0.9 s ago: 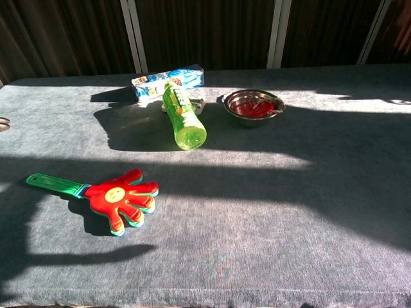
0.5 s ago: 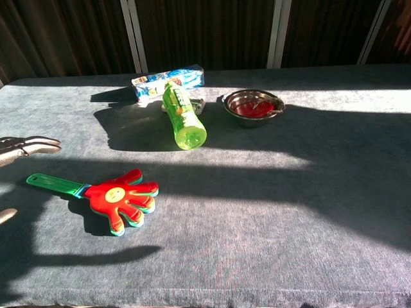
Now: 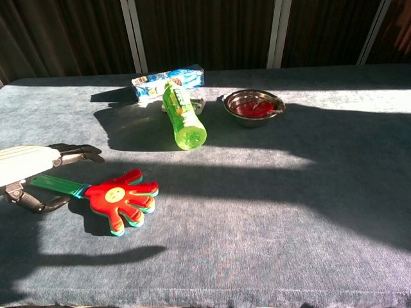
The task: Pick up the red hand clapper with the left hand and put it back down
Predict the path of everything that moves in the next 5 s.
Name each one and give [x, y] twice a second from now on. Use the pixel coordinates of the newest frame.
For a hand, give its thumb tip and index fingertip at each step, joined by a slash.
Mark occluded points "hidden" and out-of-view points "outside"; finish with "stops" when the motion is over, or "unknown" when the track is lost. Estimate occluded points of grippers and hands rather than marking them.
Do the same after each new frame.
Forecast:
red hand clapper with green handle: [103, 196] [103, 196] [101, 198] [105, 195] [116, 171] [101, 120] hidden hidden [102, 119] hidden [72, 88]
left robot hand: [70, 199]/[104, 161] [72, 201]/[98, 181] [74, 201]/[91, 185] [77, 197]/[93, 184] [82, 180]/[99, 166] [68, 142]/[84, 122] outside outside [42, 107]/[58, 93] [15, 70]/[28, 63] [45, 109]/[60, 98]

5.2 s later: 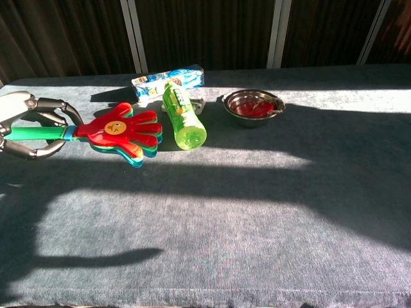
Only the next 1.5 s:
red hand clapper with green handle: [100, 133] [112, 132] [119, 167] [119, 178]
left robot hand: [65, 141]/[83, 126] [83, 147]/[96, 131] [89, 169]/[106, 158] [74, 166]/[98, 122]

